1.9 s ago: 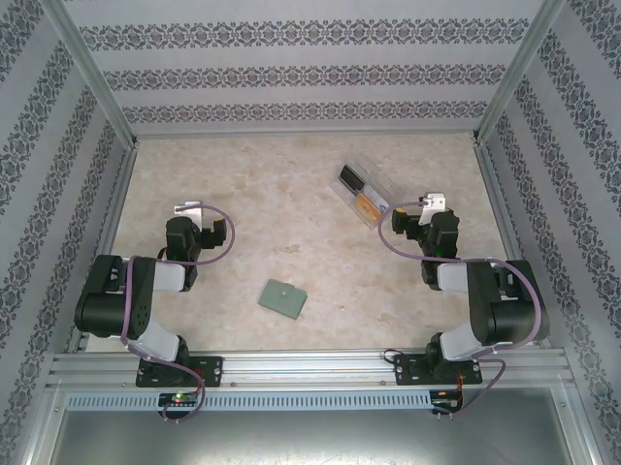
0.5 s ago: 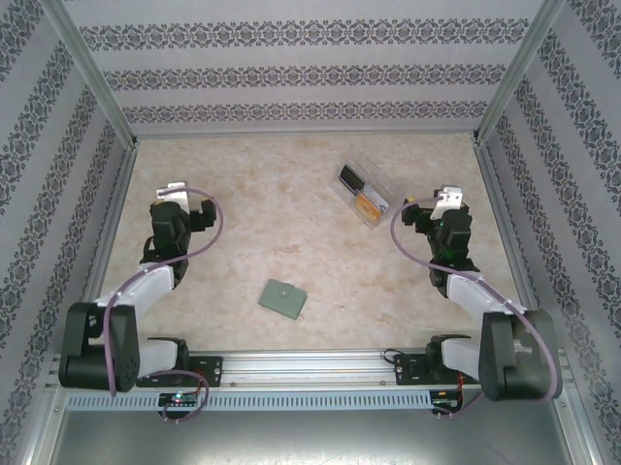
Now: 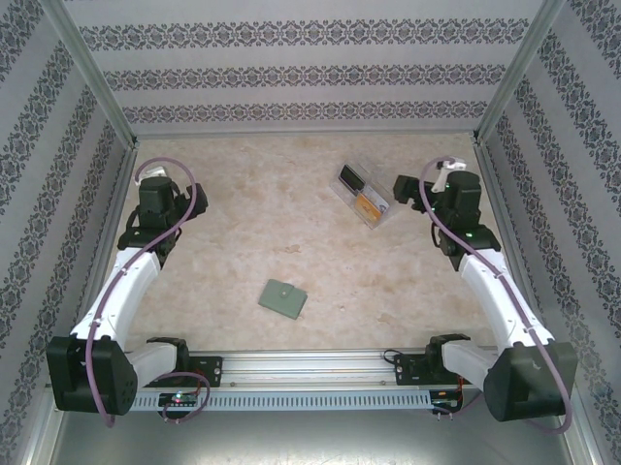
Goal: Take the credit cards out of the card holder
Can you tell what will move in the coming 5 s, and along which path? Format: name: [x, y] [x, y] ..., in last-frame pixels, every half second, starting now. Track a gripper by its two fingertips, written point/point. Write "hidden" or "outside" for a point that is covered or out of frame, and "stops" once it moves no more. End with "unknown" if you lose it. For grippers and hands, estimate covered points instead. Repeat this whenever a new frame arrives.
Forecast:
green card holder: [282, 298] [282, 298] [282, 298] [286, 289] [292, 273] [296, 264] [284, 263] [281, 263] [281, 263] [282, 256] [282, 255]
robot's left gripper: [160, 204]/[194, 192] [159, 211]/[194, 198] [157, 212]/[192, 199] [156, 212]/[191, 198] [166, 217]/[199, 203] [206, 239]/[231, 222] [252, 266]/[266, 255] [263, 270]/[272, 262] [269, 269]/[276, 262] [277, 260]/[278, 259] [277, 258]/[278, 258]
robot's right gripper: [402, 179]/[435, 187] [300, 239]/[329, 223] [277, 281]/[297, 257] [277, 286]/[296, 262] [294, 250]/[320, 235] [303, 257]/[323, 255] [290, 265]/[301, 266] [294, 253]/[303, 254] [291, 258]/[298, 258] [292, 254]/[300, 254] [281, 245]/[291, 246]

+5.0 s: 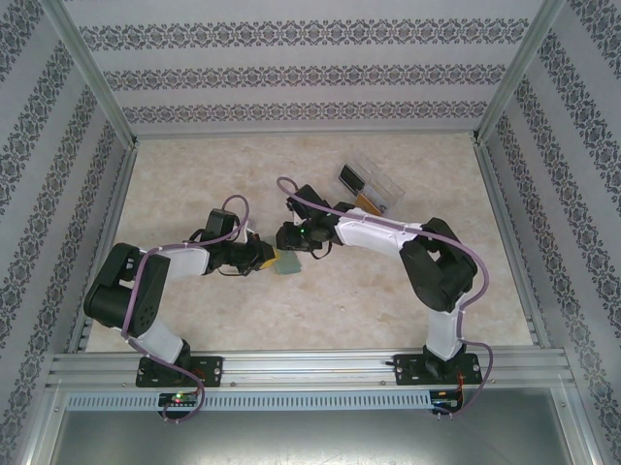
green card holder: [282, 255] [282, 255] [282, 255] [282, 255] [279, 257] [278, 258] [284, 247] [290, 237] [293, 233] [297, 230] [300, 230]
robot's left gripper: [277, 258]/[278, 258] [277, 258]/[278, 258] [277, 259]/[278, 258] [276, 259]/[277, 258] [266, 264]/[280, 254] [244, 244]/[270, 231] [223, 244]/[252, 230] [222, 242]/[249, 228] [245, 247]/[265, 234] [281, 232]/[292, 226] [311, 224]/[312, 224]
robot's right gripper: [281, 245]/[291, 245] [280, 249]/[288, 249] [284, 252]/[291, 252] [292, 250]/[293, 250] [299, 249]/[306, 249] [297, 250]/[302, 250] [299, 237]/[300, 237] [286, 225]/[286, 225] [317, 220]/[318, 220] [325, 225]/[326, 225] [330, 224]/[332, 225]

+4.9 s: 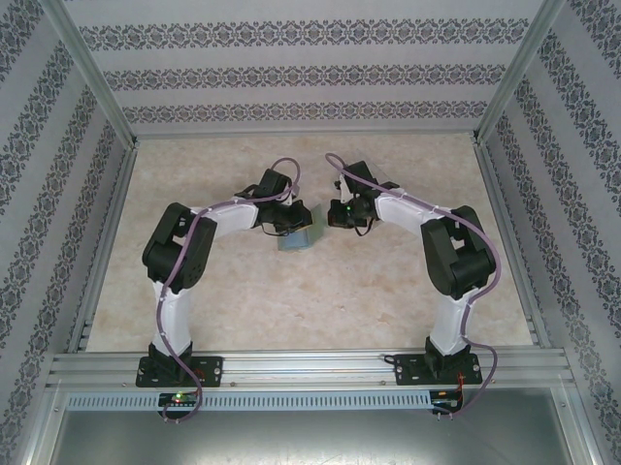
green card holder: [300, 230] [301, 231] [303, 232] [301, 238] [298, 247] stops
robot's left gripper: [309, 225]/[312, 224] [310, 225]/[312, 224] [308, 226]/[311, 225] [302, 236]/[305, 235] [284, 245]/[294, 241] [273, 248]/[285, 242] [275, 247]/[283, 244] [277, 247]/[283, 244] [290, 242]/[295, 239] [297, 238]/[303, 233] [299, 233]/[305, 228]
robot's right gripper: [331, 222]/[332, 222] [329, 219]/[337, 220] [319, 231]/[322, 231] [318, 238]/[323, 239] [313, 252]/[318, 252] [313, 251]/[318, 252] [313, 251]/[318, 252] [313, 251]/[318, 252] [313, 251]/[318, 252] [312, 244]/[318, 245] [314, 232]/[320, 233]

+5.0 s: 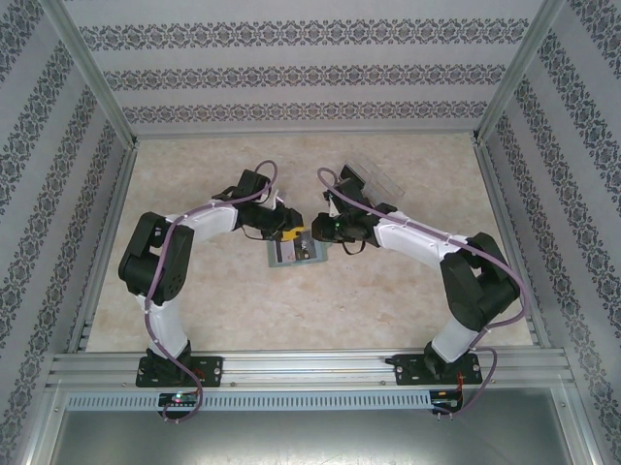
black credit card: [305, 246] [305, 246] [306, 246] [303, 246] [302, 245] [291, 238] [277, 224] [292, 198] [293, 191] [311, 184] [328, 177]
robot's left gripper: [299, 234]/[305, 228] [291, 235]/[296, 231] [291, 241]/[297, 237] [291, 244]/[297, 239] [294, 243]/[296, 241] [284, 240]/[284, 240] [271, 219]/[271, 219] [285, 194]/[285, 194] [285, 187]/[285, 187] [271, 203]/[283, 190] [232, 208]/[260, 197]
robot's right gripper: [315, 232]/[320, 233] [309, 242]/[315, 243] [311, 244]/[320, 245] [310, 247]/[318, 248] [309, 247]/[316, 248] [309, 246]/[316, 247] [306, 216]/[320, 221] [305, 195]/[316, 203] [297, 190]/[300, 195] [306, 193]/[306, 193] [348, 170]/[348, 170]

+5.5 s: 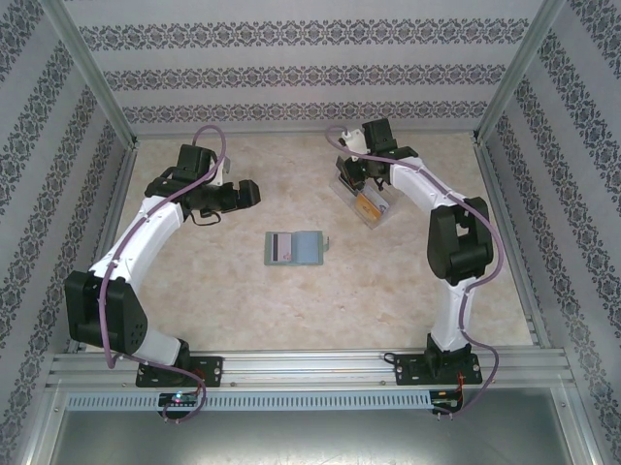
robot's left gripper: [225, 205]/[256, 198] [227, 207]/[257, 199] [229, 207]/[258, 200] [229, 207]/[259, 200] [231, 221]/[260, 212] [247, 233]/[269, 223] [268, 244]/[275, 240] [271, 245]/[274, 244] stops
robot's right gripper: [349, 169]/[349, 169] [351, 171]/[352, 171] [353, 175]/[355, 173] [351, 175]/[358, 170] [316, 204]/[333, 203] [286, 236]/[294, 239] [289, 243]/[294, 245] [292, 244]/[296, 246] [291, 244]/[294, 245] [294, 244]/[295, 245] [298, 244]/[298, 244]

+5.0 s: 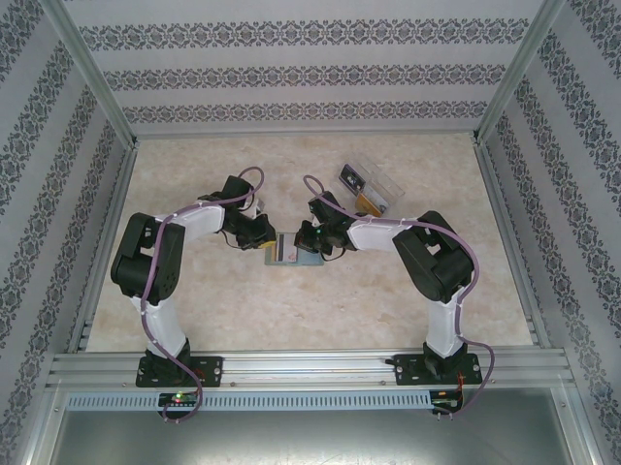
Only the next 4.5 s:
white credit card with black stripe: [287, 247] [288, 247] [289, 247] [288, 247] [297, 240] [306, 217] [303, 204] [302, 194] [309, 194] [328, 189]
robot's left gripper: [274, 243]/[276, 242] [276, 245]/[277, 244] [277, 245]/[277, 244] [277, 245]/[277, 244] [276, 245]/[278, 244] [268, 226]/[283, 216] [287, 206]/[295, 195] [296, 191]/[297, 190] [296, 189]/[296, 189] [270, 208]/[282, 198]
robot's right gripper: [298, 244]/[298, 244] [299, 243]/[300, 244] [296, 241]/[301, 244] [295, 243]/[298, 245] [308, 240]/[308, 240] [313, 213]/[313, 213] [309, 194]/[309, 195] [311, 189]/[311, 189] [306, 189]/[306, 190] [333, 187]/[333, 187]

